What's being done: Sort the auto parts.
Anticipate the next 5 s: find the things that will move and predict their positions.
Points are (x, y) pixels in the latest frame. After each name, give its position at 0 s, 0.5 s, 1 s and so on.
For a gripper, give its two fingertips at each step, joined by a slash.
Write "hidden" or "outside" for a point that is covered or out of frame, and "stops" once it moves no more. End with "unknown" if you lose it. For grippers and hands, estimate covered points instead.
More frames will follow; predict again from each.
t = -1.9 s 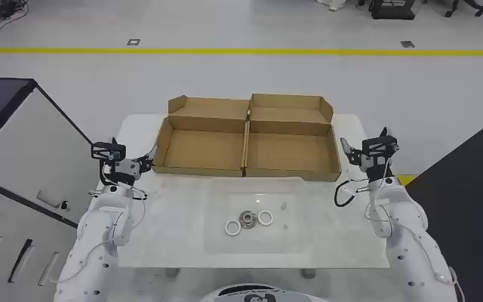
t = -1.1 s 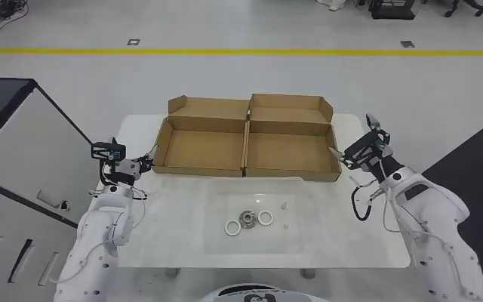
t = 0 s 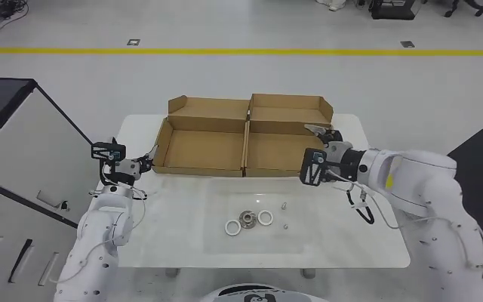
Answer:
robot's right gripper: (298, 177)/(309, 123) (292, 181)/(291, 129) (294, 198)/(285, 147) (297, 217)/(282, 167) (295, 218)/(280, 171) (292, 218)/(280, 173) (291, 221)/(280, 178) (288, 216)/(277, 172) (286, 213)/(277, 169) (286, 216)/(279, 171) (298, 238)/(290, 188)

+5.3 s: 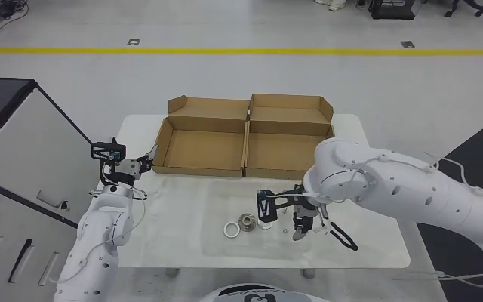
small silver bolt: (285, 209) (285, 209) (285, 209) (285, 209) (285, 209) (284, 210) hidden hidden (282, 217) (286, 221) (293, 223)
robot's right gripper: (298, 243)/(289, 193) (292, 240)/(287, 199) (289, 222)/(288, 199) (285, 220)/(284, 196) (284, 220)/(283, 198) (285, 220)/(284, 199) (286, 216)/(286, 201) (283, 208)/(283, 208) (282, 216)/(282, 215) (294, 217)/(294, 216) (296, 220)/(295, 219)

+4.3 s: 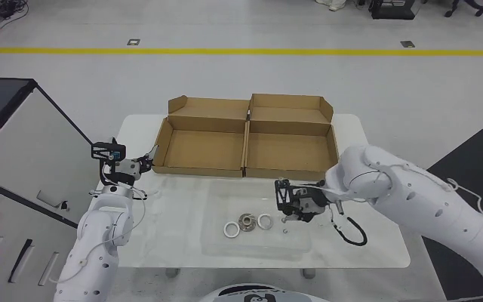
small silver bolt: (284, 220) (291, 222) (297, 224) (303, 227) (304, 230) (304, 230) (304, 230) (304, 230) (304, 226) (305, 216) (317, 216)
robot's right gripper: (287, 217)/(286, 216) (296, 219)/(296, 218) (300, 219)/(300, 218) (305, 223)/(305, 223) (308, 227)/(308, 226) (308, 226)/(308, 226) (308, 226)/(308, 226) (308, 226)/(308, 226) (306, 224)/(306, 223) (309, 214)/(308, 213) (320, 205)/(320, 204)

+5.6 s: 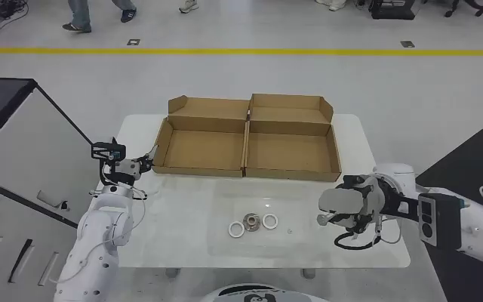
small silver bolt: (323, 220) (328, 210) (339, 195) (339, 189) (330, 180) (324, 177) (319, 173) (299, 168) (284, 163) (305, 168) (340, 182)
robot's right gripper: (328, 212)/(328, 211) (328, 206)/(328, 205) (345, 187)/(345, 186) (343, 179)/(343, 177) (336, 172)/(336, 170) (273, 172)/(273, 171) (303, 171)/(303, 169) (325, 162)/(324, 160) (281, 160)/(281, 158) (314, 159)/(314, 157) (341, 177)/(341, 175)

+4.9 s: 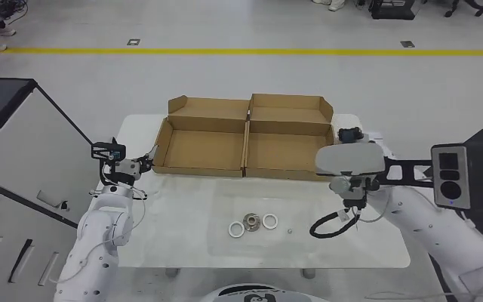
small silver bolt: (340, 184) (347, 167) (356, 151) (355, 149) (355, 142) (335, 106) (293, 49) hidden hidden hidden hidden
robot's right gripper: (342, 177)/(342, 175) (351, 157)/(351, 155) (354, 145)/(354, 143) (353, 145)/(353, 143) (353, 145)/(353, 143) (329, 79)/(329, 78) (296, 41)/(296, 40) (288, 65)/(288, 64) (299, 81)/(299, 80) (294, 93)/(294, 92) (296, 120)/(296, 119)

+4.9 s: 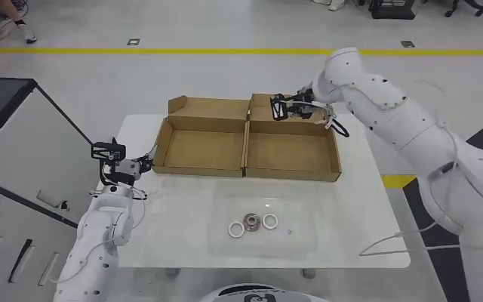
robot's right gripper: (294, 113)/(293, 113) (297, 130)/(297, 130) (299, 141)/(298, 141) (304, 147)/(304, 147) (303, 152)/(301, 143) (301, 155)/(297, 120) (304, 147)/(295, 108) (306, 166)/(289, 120) (305, 168)/(288, 122) (294, 180)/(286, 131) (289, 197)/(289, 148)

